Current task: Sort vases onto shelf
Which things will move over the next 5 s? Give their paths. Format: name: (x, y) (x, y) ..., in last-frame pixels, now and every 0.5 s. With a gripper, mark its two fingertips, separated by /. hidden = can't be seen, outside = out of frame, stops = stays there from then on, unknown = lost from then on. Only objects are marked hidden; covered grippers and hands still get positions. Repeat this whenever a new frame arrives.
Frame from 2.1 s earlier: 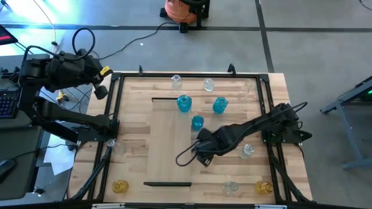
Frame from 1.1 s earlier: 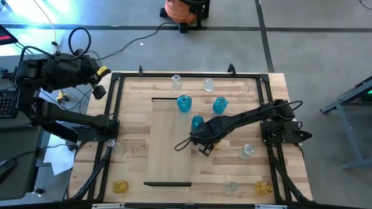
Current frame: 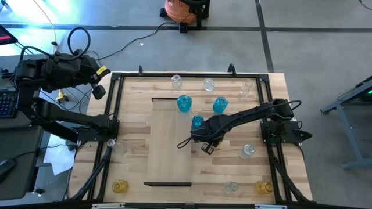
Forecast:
amber glass vase: (213, 143) (213, 143) (212, 140) (204, 131) (186, 125) (183, 122) (185, 120) (185, 120) (184, 123) stops
robot's left gripper: (111, 71)/(111, 71) (111, 71)/(111, 71) (111, 71)/(111, 71) (111, 71)/(111, 71) (111, 71)/(111, 71) (111, 71)/(111, 71) (113, 71)/(114, 71) (122, 76)/(122, 76) (123, 77)/(123, 77) (128, 94)/(128, 94) (144, 122)/(144, 122)
robot's right gripper: (214, 141)/(216, 138) (215, 141)/(215, 140) (216, 138)/(216, 138) (205, 127)/(205, 127) (192, 124)/(192, 124) (190, 120)/(190, 120) (189, 117)/(189, 117) (191, 118)/(191, 118) (188, 121)/(188, 121) stops

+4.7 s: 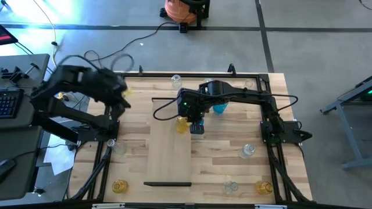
robot's left gripper: (130, 107)/(130, 108) (152, 126)/(152, 126) (159, 119)/(159, 119) (172, 127)/(172, 128) (181, 133)/(181, 133) (181, 132)/(181, 132) (181, 129)/(181, 129) (181, 129)/(181, 130) stops

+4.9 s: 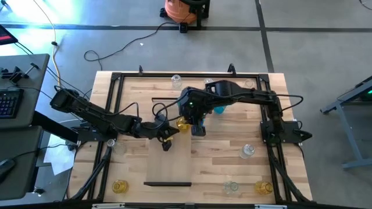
robot's left gripper: (179, 131)/(179, 132) (176, 131)/(176, 131) (149, 114)/(149, 114) (141, 113)/(141, 113) (140, 113)/(140, 114) (140, 114)/(140, 114) (140, 115)/(140, 115) (140, 115)/(140, 115) (140, 116)/(140, 116) (134, 100)/(135, 100) (135, 101)/(135, 101)
robot's right gripper: (186, 125)/(186, 122) (187, 139)/(187, 139) (179, 134)/(179, 134) (181, 141)/(181, 141) (185, 135)/(185, 135) (183, 130)/(183, 130) (183, 128)/(183, 128) (184, 127)/(184, 127) (180, 133)/(180, 133) (192, 125)/(192, 125) (199, 101)/(199, 101)

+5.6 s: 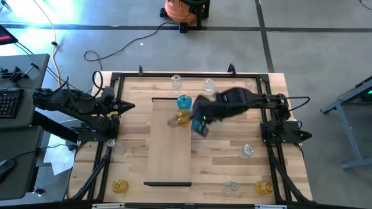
robot's left gripper: (135, 106)/(135, 106) (135, 107)/(135, 107) (136, 107)/(136, 107) (142, 107)/(142, 107) (147, 110)/(147, 110) (147, 112)/(147, 112) (147, 112)/(147, 112) (147, 112)/(147, 112) (145, 111)/(145, 112) stops
robot's right gripper: (200, 119)/(200, 119) (221, 140)/(221, 140) (252, 145)/(252, 145) (258, 171)/(258, 171) (265, 194)/(265, 194) (265, 199)/(267, 196) (263, 195)/(267, 191) stops

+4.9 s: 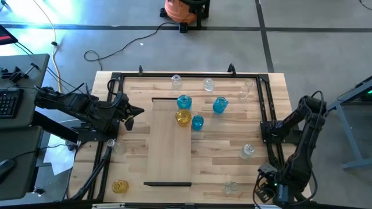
amber glass vase: (264, 188) (262, 188) (261, 189) (258, 185) (250, 172) (241, 159) (227, 146) (203, 142) (186, 140) (177, 143) (174, 143)
robot's left gripper: (144, 110)/(144, 110) (144, 110)/(144, 110) (144, 110)/(144, 110) (144, 110)/(144, 110) (144, 110)/(144, 110) (144, 110)/(144, 110) (144, 110)/(144, 110) (144, 110)/(144, 110) (145, 113)/(145, 113) (151, 122)/(151, 123) (159, 147)/(159, 148)
robot's right gripper: (265, 192)/(270, 189) (260, 197)/(265, 193) (264, 196)/(264, 196) (263, 192)/(263, 192) (259, 182)/(259, 182) (254, 163)/(254, 163) (231, 143)/(231, 143) (199, 139)/(199, 139) (190, 140)/(190, 140) (183, 143)/(183, 142) (181, 142)/(181, 141)

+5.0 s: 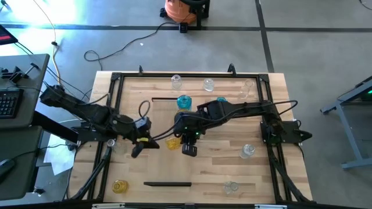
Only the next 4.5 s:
amber glass vase: (174, 143) (174, 142) (175, 142) (177, 143) (177, 143) (176, 140) (177, 140) (184, 143) (189, 143) (186, 145)
robot's left gripper: (159, 147)/(159, 148) (167, 148)/(167, 148) (168, 145)/(168, 145) (173, 147)/(173, 147) (173, 146)/(173, 146) (174, 144)/(174, 144) (174, 146)/(174, 146) stops
robot's right gripper: (181, 142)/(181, 141) (181, 142)/(181, 141) (181, 142)/(181, 142) (182, 143)/(183, 143) (181, 144)/(181, 143) (174, 146)/(174, 144) (175, 147)/(175, 145) (199, 146)/(200, 144) (204, 138)/(204, 138) (193, 140)/(193, 140)

